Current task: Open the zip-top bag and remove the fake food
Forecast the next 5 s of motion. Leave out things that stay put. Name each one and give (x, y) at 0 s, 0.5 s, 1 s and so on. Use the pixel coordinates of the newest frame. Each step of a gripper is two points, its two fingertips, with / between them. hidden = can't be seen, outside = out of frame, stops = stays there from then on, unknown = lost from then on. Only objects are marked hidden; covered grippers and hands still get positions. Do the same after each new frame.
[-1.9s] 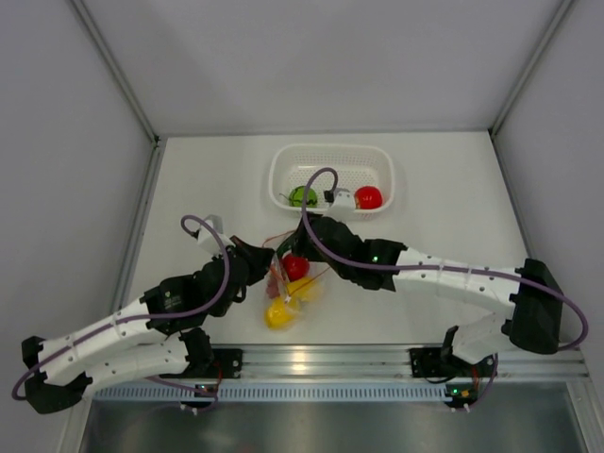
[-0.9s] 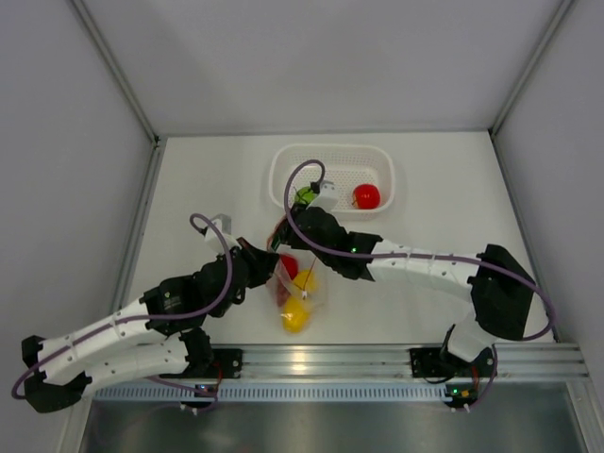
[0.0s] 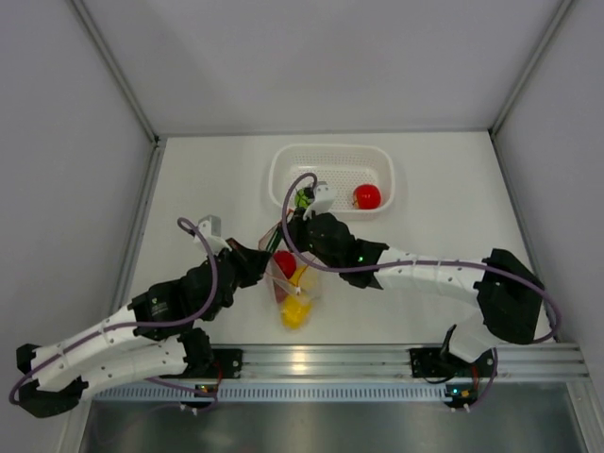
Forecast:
fake green onion: (278, 248) (283, 246) (286, 237) (290, 215) (304, 179) (338, 150) (333, 165) (318, 174) (308, 175) stops
bunch of fake red grapes: (280, 286) (277, 285) (276, 284) (275, 284) (274, 285) (272, 285) (270, 287) (268, 287) (269, 287) (271, 286) (270, 279)
fake yellow pear: (301, 279) (294, 278) (292, 278) (292, 278) (291, 279) (289, 281) (287, 282) (285, 283) (287, 283) (289, 282) (292, 276)
fake dark red apple: (283, 264) (281, 261) (279, 261) (277, 260) (277, 261) (276, 262) (273, 263) (271, 264) (273, 264) (275, 263) (282, 255)
fake yellow bell pepper: (295, 310) (292, 310) (291, 310) (291, 310) (290, 310) (288, 311) (283, 313) (278, 314) (278, 314) (280, 311) (279, 305)
robot's right gripper: (280, 229)/(281, 228) (278, 237)/(280, 236) (290, 220)/(291, 220) (298, 193)/(300, 192) (318, 149)/(320, 148) (349, 99)/(351, 99) (326, 123)/(328, 123) (305, 142)/(306, 141) (302, 145)/(330, 135) (322, 154)/(339, 149) (289, 239)/(297, 233)

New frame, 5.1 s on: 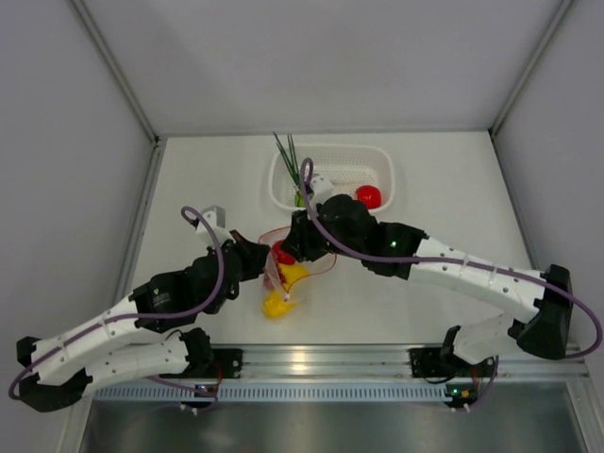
clear zip-top bag with red seal: (293, 270) (288, 275) (283, 278) (279, 280) (276, 282) (276, 282) (278, 280) stops
bunch of fake red grapes: (270, 277) (269, 283) (266, 286) (264, 287) (261, 288) (262, 286) (267, 275) (274, 258) (286, 237) (345, 170) (352, 164)
fake yellow pear: (293, 274) (290, 278) (288, 283) (286, 291) (286, 296) (288, 296) (291, 291) stops
fake dark red apple: (284, 253) (282, 260) hidden hidden hidden hidden hidden (279, 268) stops
fake yellow bell pepper: (278, 303) (279, 310) (279, 313) stops
robot's left gripper: (267, 246)/(267, 246) (264, 252)/(264, 252) (261, 254)/(261, 254) (257, 257)/(257, 257) (256, 259)/(256, 259) (254, 259)/(254, 259) (253, 259)/(253, 259) (253, 259)/(253, 259) (253, 259)/(253, 259) (253, 259)/(253, 259) (257, 261)/(257, 261)
robot's right gripper: (281, 247)/(289, 243) (270, 250)/(276, 248) (260, 270)/(266, 267) (256, 280)/(268, 276) (251, 284)/(262, 280) (261, 283)/(264, 282) (264, 266)/(267, 264) (273, 253)/(276, 251) (281, 228)/(284, 225) (349, 156)/(353, 156) (355, 152)/(358, 152)

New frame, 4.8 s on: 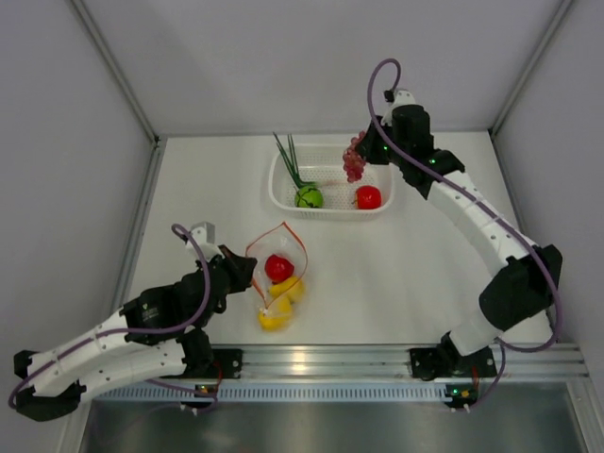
clear zip-top bag with red seal: (278, 276) (282, 276) (284, 274) (288, 273) (289, 274) (286, 275) (281, 281) (282, 283) (284, 286) stops
bunch of fake red grapes: (355, 158) (345, 175) (334, 185) stops
fake yellow pear: (289, 289) (291, 289) (291, 288) (293, 287) (292, 286) (291, 288) (288, 291) (289, 295) (295, 298) (296, 299) (290, 292)
fake dark red apple: (279, 268) (281, 267) (282, 267) (283, 265) (284, 265) hidden (279, 269) (283, 272) hidden hidden (290, 277)
robot's left gripper: (254, 259)/(254, 259) (260, 261)/(260, 261) (264, 257)/(264, 257) (270, 254)/(270, 254) (272, 253)/(272, 253) (268, 256)/(268, 256) (258, 255)/(258, 255) (258, 259)/(258, 259) (260, 262)/(260, 262) stops
robot's right gripper: (357, 148)/(361, 148) (348, 164)/(351, 164) (340, 161)/(354, 162) (308, 223)/(313, 220) (285, 252)/(287, 252) (268, 257)/(269, 257) (280, 277)/(282, 277) (281, 283)/(291, 276) (287, 293)/(305, 279) (291, 301)/(307, 289) (291, 295)/(307, 283)

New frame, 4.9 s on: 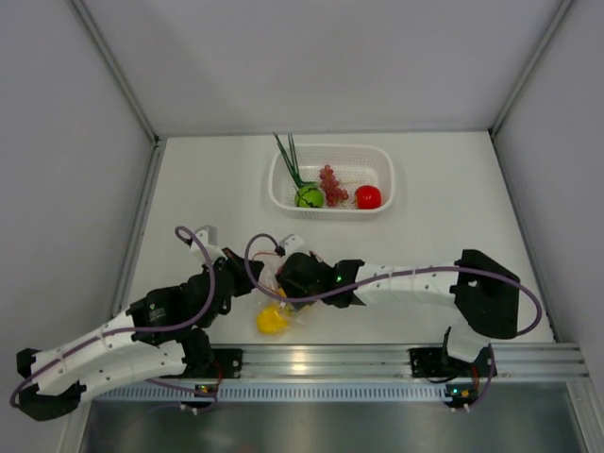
fake yellow pear: (291, 293) (287, 279) (285, 263) (330, 213) (349, 186) (355, 173) (366, 176) stops
robot's right gripper: (292, 297)/(308, 285) (283, 281)/(300, 268) (286, 267)/(303, 252) (321, 239)/(341, 225) (366, 179)/(386, 176) (347, 170)/(365, 166) (339, 169)/(368, 163) (317, 205)/(330, 200) (286, 255)/(295, 251) (270, 264)/(276, 263) (263, 264)/(269, 263)

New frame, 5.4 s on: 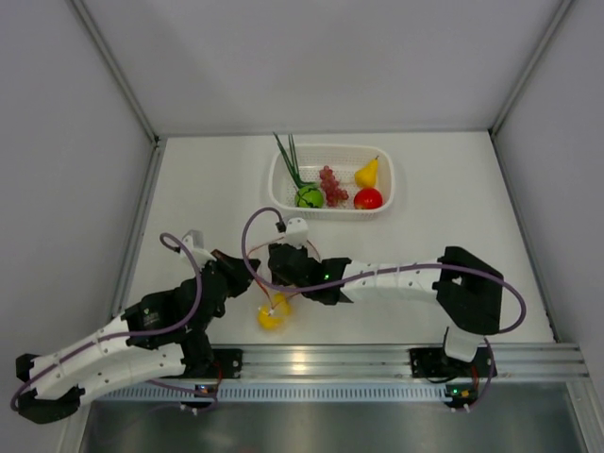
clear zip-top bag with red seal: (284, 280) (283, 276) (283, 271) (284, 267) (291, 267) (292, 268) (290, 272) (285, 272) (278, 270) (283, 272) (289, 275)
fake dark red apple: hidden (277, 262) hidden hidden (287, 267) (284, 268) (280, 269) (306, 237) (349, 184) (345, 186) (343, 195)
fake yellow bell pepper: (274, 311) (282, 308) (286, 301) (290, 295) (305, 291) (307, 298) (301, 307) (293, 306) (281, 302) (282, 305) (283, 308)
robot's right gripper: (272, 266)/(285, 262) (268, 262)/(292, 255) (264, 266)/(288, 257) (268, 261)/(291, 251) (271, 268)/(295, 253) (271, 278)/(290, 256) (267, 290)/(278, 261) (280, 270)/(294, 240) (335, 187)/(360, 178) (330, 176)/(354, 172) (329, 184)/(360, 179)

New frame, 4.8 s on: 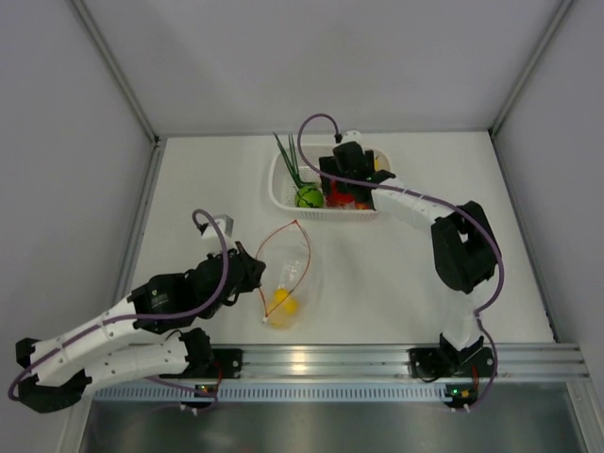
clear zip-top bag with red seal: (288, 275) (290, 274) (287, 274) (281, 274) (277, 279) (284, 278) (304, 265) (322, 264) (327, 275) stops
fake yellow bell pepper: (282, 308) (283, 308) (280, 307) (273, 305) (264, 311) (272, 306) (302, 288) (325, 282) (331, 292) (331, 292) hidden
robot's left gripper: (263, 264)/(263, 264) (266, 263)/(266, 263) (265, 259)/(265, 259) (260, 258)/(260, 258) (259, 260)/(259, 260) (252, 259)/(252, 259) (266, 260)/(266, 260) (282, 268)/(282, 268) (292, 279)/(292, 279) (294, 281)/(294, 281) (291, 269)/(291, 269)
robot's right gripper: (329, 185)/(359, 179) (328, 176)/(351, 172) (300, 238)/(310, 233) (272, 263)/(278, 261) (263, 258)/(268, 258) (276, 290)/(281, 288) (325, 246)/(328, 245) (330, 249)/(339, 246) (321, 272)/(347, 267) (325, 283)/(352, 280) (319, 285)/(344, 278)

